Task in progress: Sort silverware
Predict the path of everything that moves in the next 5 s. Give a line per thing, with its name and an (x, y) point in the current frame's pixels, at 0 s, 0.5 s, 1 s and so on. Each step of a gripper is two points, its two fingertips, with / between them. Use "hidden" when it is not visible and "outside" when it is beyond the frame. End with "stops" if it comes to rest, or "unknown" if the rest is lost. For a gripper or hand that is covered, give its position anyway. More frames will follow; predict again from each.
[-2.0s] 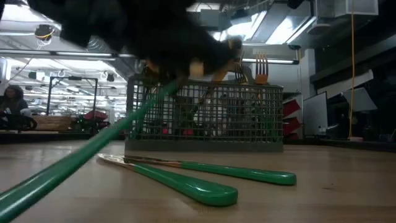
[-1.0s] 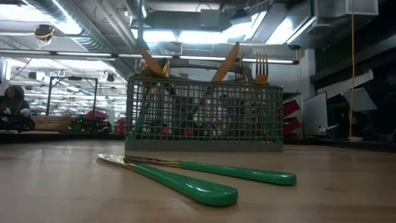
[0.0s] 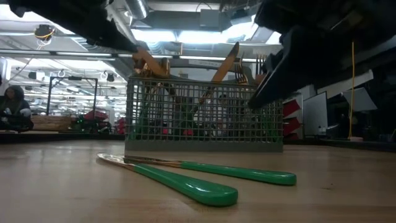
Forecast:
gold spoon with green handle: (141, 92) (145, 93) (150, 94) (152, 94) (152, 94) (152, 94) (152, 94) (152, 94) (152, 94) (152, 94) hidden
gold knife with green handle: (164, 177) (164, 177) (164, 177) (164, 177) (165, 177) (165, 177) (165, 175) (167, 170) (172, 171) (177, 172) (178, 172)
robot's left gripper: (136, 49)/(137, 49) (133, 35)/(133, 31) (111, 14)/(102, 1) (101, 64)/(84, 56) (129, 113)/(109, 114) (124, 155)/(105, 160) (108, 165)/(94, 168) (105, 163)/(104, 163) (116, 156)/(115, 156) (154, 108)/(154, 107) (184, 96)/(172, 91)
robot's right gripper: (251, 99)/(246, 103) (237, 106)/(235, 112) (237, 107)/(236, 113) (235, 104)/(234, 111) (233, 102)/(233, 109) (236, 92)/(233, 103) (236, 93)/(233, 103) (229, 80)/(226, 93) (243, 53)/(235, 76) (270, 59)/(258, 83) (270, 61)/(257, 84)

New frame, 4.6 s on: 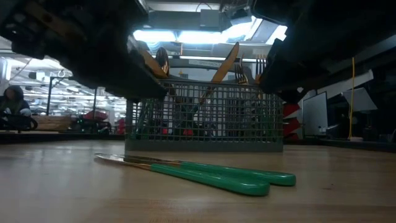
gold knife with green handle: (178, 173) (178, 172) (178, 171) (168, 167) (190, 160) (192, 159) (192, 159) (189, 159) (188, 159) (186, 159) (182, 159)
gold knife with green handle: (201, 167) (201, 167) (201, 167) (187, 164) (187, 159) (188, 157) (185, 156) stops
robot's left gripper: (158, 94)/(157, 93) (183, 123)/(170, 121) (165, 173)/(157, 176) (174, 179)/(173, 180) (200, 161)/(200, 161) (203, 158)/(203, 158) (204, 158)/(205, 157) (204, 158)/(205, 157) (204, 159)/(204, 158) (208, 155)/(209, 154) (209, 154)/(210, 153)
robot's right gripper: (270, 59)/(257, 83) (269, 61)/(256, 85) (271, 67)/(258, 89) (254, 74)/(245, 91) (262, 107)/(254, 116) (255, 123)/(250, 127) (263, 142)/(257, 141) (258, 160)/(252, 152) (257, 159)/(250, 151) (269, 178)/(260, 170) (269, 178)/(266, 175)

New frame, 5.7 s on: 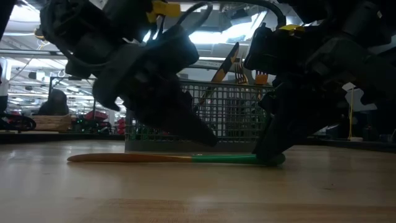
gold spoon with green handle: hidden hidden hidden hidden hidden (152, 94) (152, 94) (152, 94) (154, 94) (158, 94) (161, 94)
gold knife with green handle: (176, 159) (174, 159) (174, 159) (186, 157) (186, 139) (184, 60) (171, 18) (173, 51) (180, 73) (191, 79) (195, 84)
gray plastic cutlery basket: (204, 111) (204, 111) (204, 111) (204, 111) (204, 111) (204, 111) (204, 111) (204, 111) (207, 112) (212, 112) (215, 112)
robot's left gripper: (211, 139)/(209, 139) (193, 154)/(181, 160) (183, 164)/(178, 167) (181, 166)/(180, 166) (175, 151)/(175, 152) (178, 55)/(178, 55) (176, 21)/(176, 21) (173, 51)/(172, 52) (176, 64)/(174, 66) (177, 53)/(174, 55) (176, 49)/(173, 51)
robot's right gripper: (268, 177)/(264, 176) (270, 178)/(266, 177) (265, 174)/(262, 174) (257, 167)/(252, 168) (260, 103)/(253, 108) (276, 63)/(272, 66) stops

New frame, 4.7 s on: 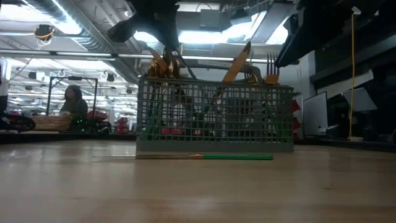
gold knife with green handle: (195, 82) (194, 87) (189, 97) (186, 101) stops
gold knife with green handle: (183, 157) (183, 157) (183, 157) (183, 157) (183, 157) (184, 157) (186, 156) (192, 156) stops
robot's left gripper: (176, 46)/(173, 48) (178, 49)/(173, 54) (172, 36)/(167, 43) (136, 52)/(134, 50) (140, 96)/(137, 96) (138, 107)/(135, 108) (150, 100)/(148, 99) (156, 91)/(154, 88) stops
robot's right gripper: (276, 63)/(272, 64) (276, 63)/(272, 64) (271, 61)/(268, 62) (260, 116)/(257, 113) (255, 148)/(253, 144) (255, 165)/(253, 162) (263, 170)/(259, 167) (256, 162)/(254, 162) (252, 161)/(251, 160) (248, 149)/(247, 149) (260, 151)/(259, 151)

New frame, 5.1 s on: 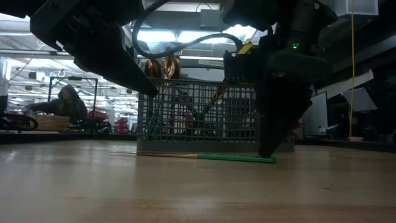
gold knife with green handle: (193, 156) (193, 156) (189, 157) (182, 157) (182, 157) (179, 158) (172, 159) (170, 159) (169, 159) stops
robot's left gripper: (155, 92)/(152, 90) (155, 92)/(152, 90) (155, 92)/(152, 89) (155, 92)/(152, 89) (163, 125)/(160, 127) (176, 158)/(173, 162) (167, 170)/(166, 170) (167, 170)/(167, 170) (173, 165)/(172, 165) (173, 164)/(173, 164) (177, 153)/(177, 153)
robot's right gripper: (260, 151)/(258, 151) (257, 152)/(256, 152) (256, 166)/(255, 163) (251, 165)/(250, 164) (243, 158)/(243, 158) (246, 156)/(245, 157) (246, 147)/(246, 148) (248, 138)/(247, 138) (246, 143)/(244, 141) (253, 164)/(250, 159) (255, 166)/(253, 163)

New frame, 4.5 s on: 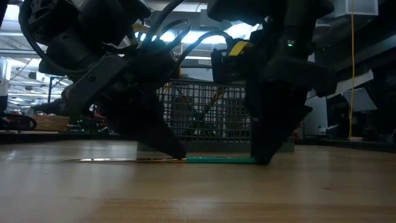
gold knife with green handle: (167, 160) (167, 160) (167, 160) (167, 160) (162, 159) (150, 159) (146, 160) (142, 160) (139, 161) stops
robot's left gripper: (173, 164)/(173, 164) (177, 153)/(177, 153) (178, 130)/(178, 130) (172, 121)/(171, 121) (175, 120)/(168, 120) (176, 119)/(168, 119) (171, 124)/(163, 125) (164, 134)/(155, 136) (164, 133)/(155, 135) (163, 136)/(154, 136) (162, 137)/(153, 139)
robot's right gripper: (253, 164)/(250, 159) (255, 166)/(253, 163) (254, 161)/(252, 159) (253, 160)/(251, 159) (247, 150)/(246, 151) (234, 134)/(233, 136) (234, 142)/(233, 142) (235, 156)/(234, 154) (245, 120)/(242, 121) (299, 104)/(292, 103) (265, 124)/(262, 127)

